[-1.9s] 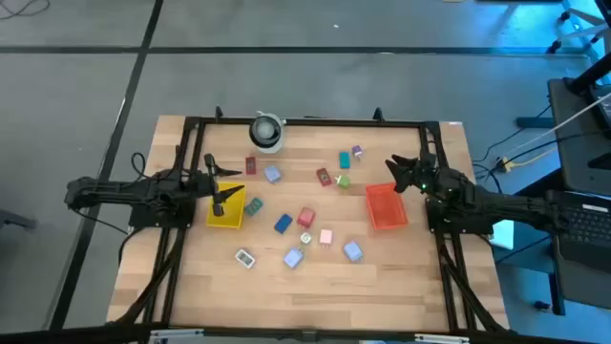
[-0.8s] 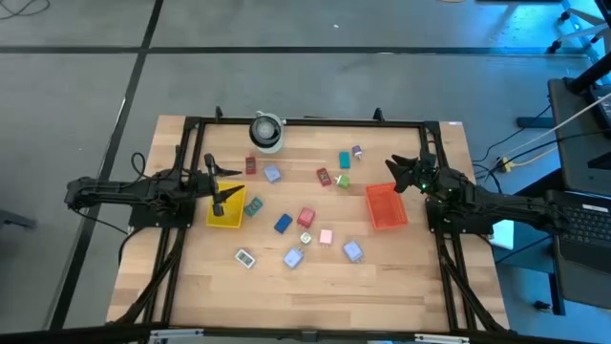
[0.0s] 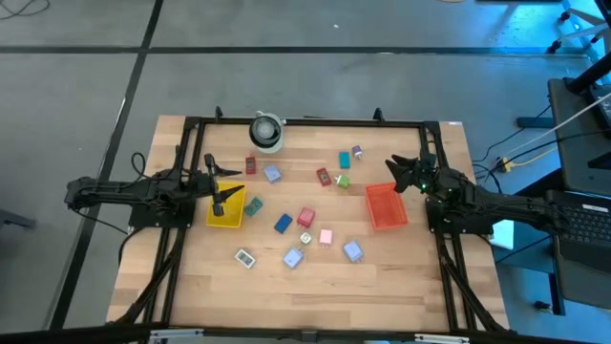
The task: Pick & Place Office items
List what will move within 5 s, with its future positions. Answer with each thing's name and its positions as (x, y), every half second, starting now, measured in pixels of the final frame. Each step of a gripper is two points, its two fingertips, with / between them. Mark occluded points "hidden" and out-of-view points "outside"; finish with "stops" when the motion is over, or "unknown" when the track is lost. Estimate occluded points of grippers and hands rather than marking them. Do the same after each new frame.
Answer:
robot's left gripper: (242, 174)/(245, 186) (242, 174)/(245, 186) (242, 174)/(245, 186) (242, 174)/(245, 185) (241, 172)/(244, 184) (241, 170)/(243, 181) (239, 165)/(242, 174) (242, 156)/(247, 165) (245, 152)/(251, 161) stops
robot's right gripper: (386, 160)/(392, 156) (386, 160)/(392, 156) (386, 160)/(392, 156) (386, 160)/(392, 156) (387, 159)/(393, 155) (387, 158)/(394, 154) (387, 157)/(394, 151) (383, 153)/(392, 145) (368, 151)/(382, 145) (358, 152)/(371, 145) (352, 150)/(365, 144)

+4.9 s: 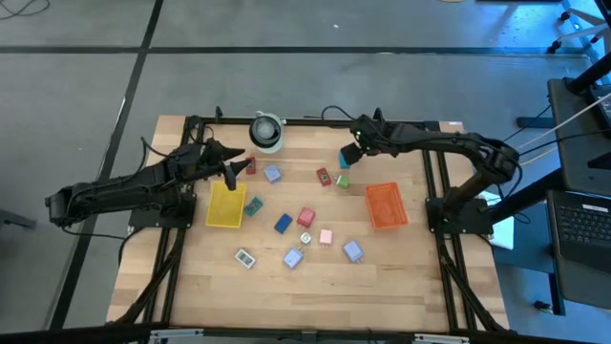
robot's right gripper: (352, 149)/(365, 143) (350, 151)/(362, 146) (351, 150)/(364, 144) (349, 153)/(360, 148) (352, 152)/(359, 149) (354, 144)/(360, 141) (369, 130)/(375, 126) (389, 151)/(395, 147) (382, 181)/(387, 178) (374, 199)/(380, 196) (376, 199)/(382, 196)

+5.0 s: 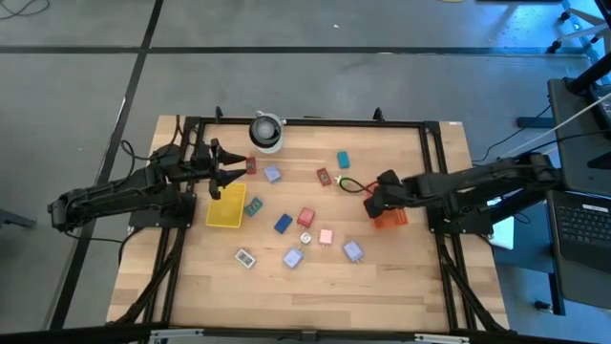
robot's left gripper: (247, 159)/(247, 170) (247, 159)/(247, 170) (247, 160)/(247, 171) (247, 161)/(247, 172) (248, 156)/(251, 165) (248, 148)/(249, 158) (247, 147)/(248, 157) (247, 149)/(249, 158) stops
robot's right gripper: (376, 199)/(382, 196) (375, 200)/(382, 197) (370, 201)/(381, 195) (369, 194)/(379, 187) (361, 179)/(371, 170) (344, 177)/(355, 169) (328, 176)/(338, 168) (322, 170)/(332, 163) (320, 177)/(332, 168) (320, 180)/(331, 172) (319, 182)/(329, 175)

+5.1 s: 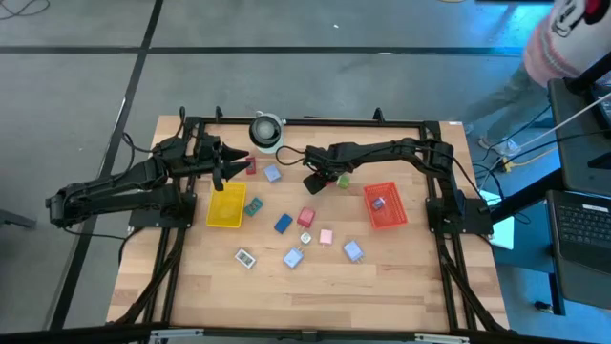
dark red toy brick: (324, 177) (326, 177) hidden hidden (320, 174) (314, 180) (308, 188) (304, 190) stops
robot's left gripper: (249, 154)/(250, 162) (249, 154)/(250, 163) (249, 155)/(250, 163) (250, 155)/(252, 163) (270, 160)/(270, 164) (294, 183)/(294, 186) (302, 190)/(303, 193) stops
robot's right gripper: (319, 182)/(329, 175) (321, 181)/(327, 176) (325, 175)/(330, 170) (328, 170)/(334, 164) (322, 178)/(328, 170) (316, 187)/(321, 178) (309, 194)/(314, 186) (304, 197)/(309, 189) (304, 199)/(308, 190) (303, 201)/(309, 190) (301, 206)/(309, 189)

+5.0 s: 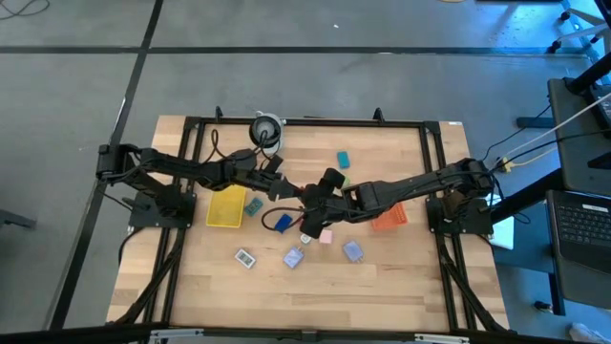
dark red toy brick: (303, 190) (301, 187) (282, 174) (264, 161) (243, 173) (224, 190) hidden hidden hidden hidden (228, 196)
robot's left gripper: (305, 193)/(305, 194) (304, 187)/(305, 188) (292, 170)/(291, 171) (260, 156)/(260, 159) (239, 171)/(241, 173) (222, 187)/(224, 189) (221, 191)/(224, 192) (225, 192)/(228, 194) (224, 192)/(230, 197) (226, 189)/(235, 196) (238, 170)/(247, 173)
robot's right gripper: (301, 206)/(309, 189) (301, 202)/(309, 185) (310, 182)/(319, 165) (339, 155)/(349, 140) (374, 159)/(384, 149) (370, 175)/(377, 166) (364, 179)/(372, 169) stops

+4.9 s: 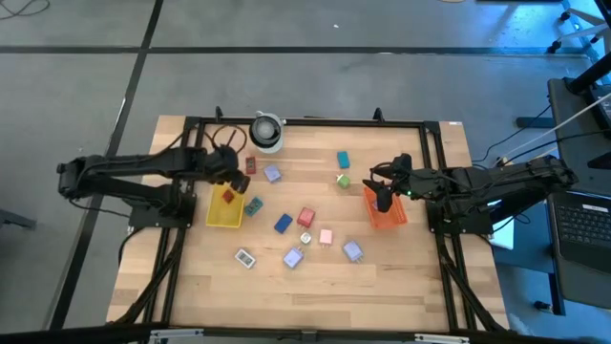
robot's left gripper: (235, 172)/(245, 177) (245, 170)/(255, 172) (254, 161)/(264, 164) (249, 154)/(259, 155) (251, 145)/(262, 146) (244, 139)/(255, 141) (237, 147)/(248, 149) (241, 154)/(252, 156) (245, 162)/(256, 164) stops
robot's right gripper: (363, 180)/(370, 170) (363, 183)/(370, 171) (363, 182)/(369, 171) (363, 183)/(369, 172) (355, 183)/(362, 171) (335, 163)/(343, 152) (310, 148)/(319, 137) (308, 142)/(317, 132) (313, 140)/(322, 128) (333, 151)/(340, 139) (335, 157)/(342, 144)

